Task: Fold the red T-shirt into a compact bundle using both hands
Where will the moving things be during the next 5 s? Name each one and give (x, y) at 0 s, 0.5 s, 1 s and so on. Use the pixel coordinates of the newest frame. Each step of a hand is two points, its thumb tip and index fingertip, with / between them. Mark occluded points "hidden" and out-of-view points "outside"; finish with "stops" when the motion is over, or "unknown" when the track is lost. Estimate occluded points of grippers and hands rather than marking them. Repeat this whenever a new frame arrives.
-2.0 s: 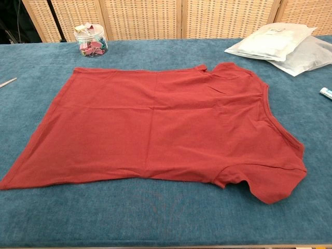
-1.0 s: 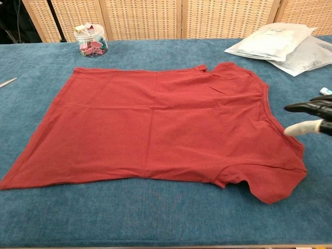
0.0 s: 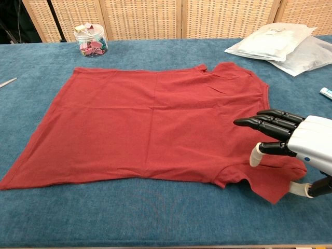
left robot hand: outside outside outside (0, 176)/(6, 133) (2, 194)/(25, 155) (7, 192)/(31, 154) (15, 185)/(35, 149) (18, 176)/(36, 149) (20, 171)/(27, 162) (19, 171)/(22, 165) (11, 174)/(15, 168)
right robot hand: (284, 186)/(253, 165) (283, 179)/(261, 172) (285, 172)/(267, 173) (287, 169)/(270, 172) (292, 161)/(270, 168) (292, 157)/(271, 166) (292, 154)/(271, 165) (292, 151)/(271, 164) (292, 149)/(272, 163) (292, 147)/(272, 163) (291, 159)/(274, 177)

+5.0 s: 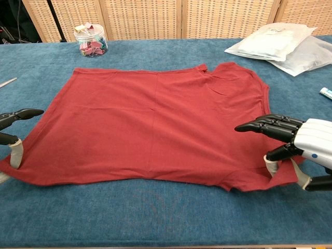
red T-shirt: (161, 128) (163, 150) (163, 177) (163, 185) (166, 163) (171, 145) (173, 137) (176, 131) stops
left robot hand: (11, 174)/(15, 168) (0, 196)/(0, 189) outside outside (3, 130)/(3, 123) (34, 109)/(33, 102) (61, 102)/(60, 97) (66, 103)/(65, 99) (66, 95)/(76, 84) (60, 96)/(71, 69) (56, 103)/(67, 83)
right robot hand: (291, 159)/(274, 177) (313, 196)/(293, 217) (331, 246)/(327, 248) (331, 248)/(331, 248) (317, 165)/(301, 165) (292, 105)/(275, 107) (281, 90)/(268, 93) (283, 89)/(272, 90) (287, 111)/(264, 75) (319, 107)/(291, 52) outside

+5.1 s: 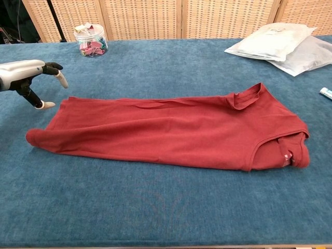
red T-shirt: (176, 129) (176, 129) (176, 129) (172, 127) (145, 120) (95, 110) (88, 108) (98, 107) (110, 106) (123, 108) (127, 109)
left robot hand: (55, 104)/(67, 87) (66, 110)/(75, 97) (70, 111)/(72, 101) (65, 104)/(66, 94) (42, 90)/(44, 80) (3, 78)/(5, 67) (11, 76)/(13, 65) (47, 68)/(50, 57) (92, 57)/(96, 45) (126, 70)/(130, 59) (145, 80)/(149, 68)

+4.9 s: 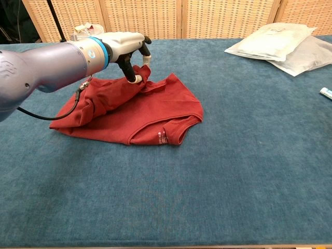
left robot hand: (142, 78)/(146, 67) (158, 85)/(161, 74) (151, 90)/(168, 47) (122, 75)/(143, 30) (82, 87)/(101, 62) (92, 93)/(108, 76) (100, 90)/(111, 80) (104, 87)/(107, 84) (109, 78)/(113, 76) (130, 94)/(135, 93) (152, 107)/(157, 110)

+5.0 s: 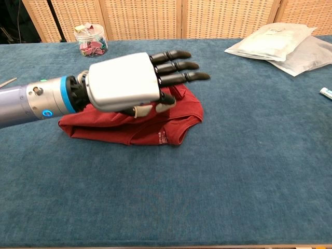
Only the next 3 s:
left robot hand: (152, 107)/(157, 110) (155, 131)/(160, 133) (163, 99)/(211, 58) (153, 92)/(189, 48) (160, 111)/(198, 73) (161, 103)/(199, 54) (82, 69)/(111, 15)

